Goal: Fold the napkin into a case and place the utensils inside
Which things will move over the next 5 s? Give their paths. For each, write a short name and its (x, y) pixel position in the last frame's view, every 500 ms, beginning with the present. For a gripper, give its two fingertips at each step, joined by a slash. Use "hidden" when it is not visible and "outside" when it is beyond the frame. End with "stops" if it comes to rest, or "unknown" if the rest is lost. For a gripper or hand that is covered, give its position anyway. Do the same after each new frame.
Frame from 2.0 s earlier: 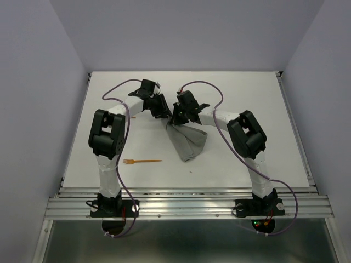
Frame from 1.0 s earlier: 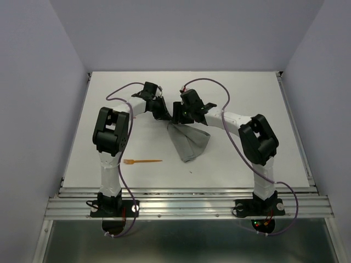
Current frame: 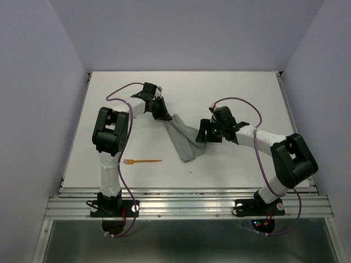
robot's right gripper: (196, 140)/(205, 141) (198, 138)/(199, 138) (192, 145)/(192, 145) (185, 156)/(194, 151) (187, 142)/(200, 137) (188, 142)/(194, 141) (186, 146)/(186, 146) (182, 152)/(188, 149) (173, 132)/(182, 128) (173, 129)/(179, 127) (172, 129)/(179, 126)

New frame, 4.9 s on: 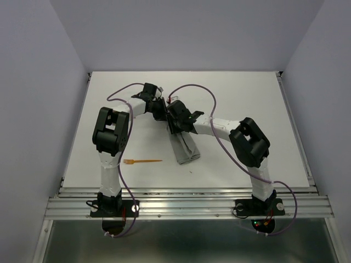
robot's right gripper: (172, 129)/(178, 127) (172, 124)/(179, 122) (169, 124)/(176, 122) (170, 124)/(174, 123) (174, 118)/(181, 117) (172, 119)/(179, 118) (169, 123)/(176, 122) (169, 127)/(177, 125) (169, 128)/(174, 127) (170, 128)/(173, 127) (172, 127)/(172, 127)

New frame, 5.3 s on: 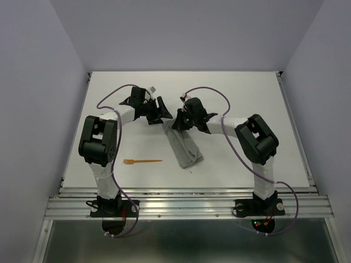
grey cloth napkin: (184, 145) (187, 148) (190, 150) (191, 151) (191, 151) stops
robot's left gripper: (164, 122)/(172, 117) (164, 124)/(165, 124) (171, 127)/(172, 127) (172, 132)/(176, 133) (174, 134)/(177, 135) (175, 135)/(175, 135) (175, 135)/(175, 135) (177, 135)/(177, 135) (178, 132)/(178, 132) stops
robot's right gripper: (172, 128)/(172, 128) (175, 133)/(175, 133) (178, 134)/(178, 134) (178, 135)/(178, 135) (180, 134)/(180, 134) (180, 135)/(180, 135) stops

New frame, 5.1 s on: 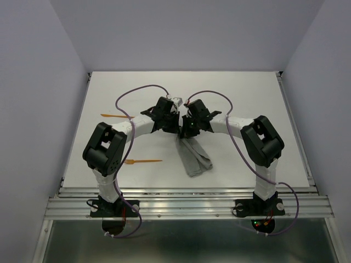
robot's right gripper: (182, 137)/(182, 137) (182, 137)/(183, 137) (180, 136)/(184, 136) (179, 133)/(183, 133) (180, 132)/(180, 132) (178, 134)/(178, 134) (176, 132)/(176, 132) (175, 131)/(175, 131) (174, 130)/(175, 130) (176, 131)/(178, 132) (177, 130)/(180, 130)

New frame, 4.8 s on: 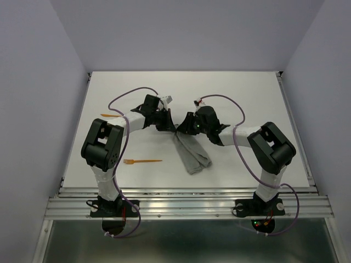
robot's left gripper: (176, 131)/(176, 131) (176, 131)/(176, 131) (177, 131)/(177, 131) (177, 130)/(177, 130) (176, 129)/(176, 129) (170, 130)/(174, 129) (170, 128)/(172, 128) (168, 128)/(171, 128) (170, 128)/(170, 128) stops
robot's right gripper: (176, 129)/(179, 129) (178, 131)/(180, 131) (176, 132)/(177, 132) (176, 130)/(176, 130) (173, 130)/(173, 130) (172, 129)/(172, 129) stops

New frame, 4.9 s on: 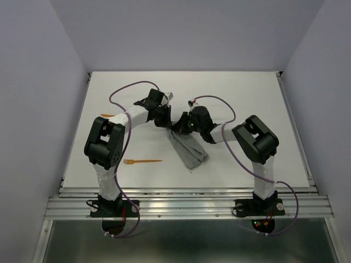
robot's right gripper: (172, 128)/(172, 128) (170, 128)/(170, 128) (169, 129)/(171, 129) (171, 130)/(175, 131) (176, 127)/(180, 127) (178, 130)/(178, 130) (173, 130)/(173, 130) (170, 130)/(170, 130) (171, 132)/(171, 132) (174, 133)/(174, 133) (174, 131)/(174, 131)

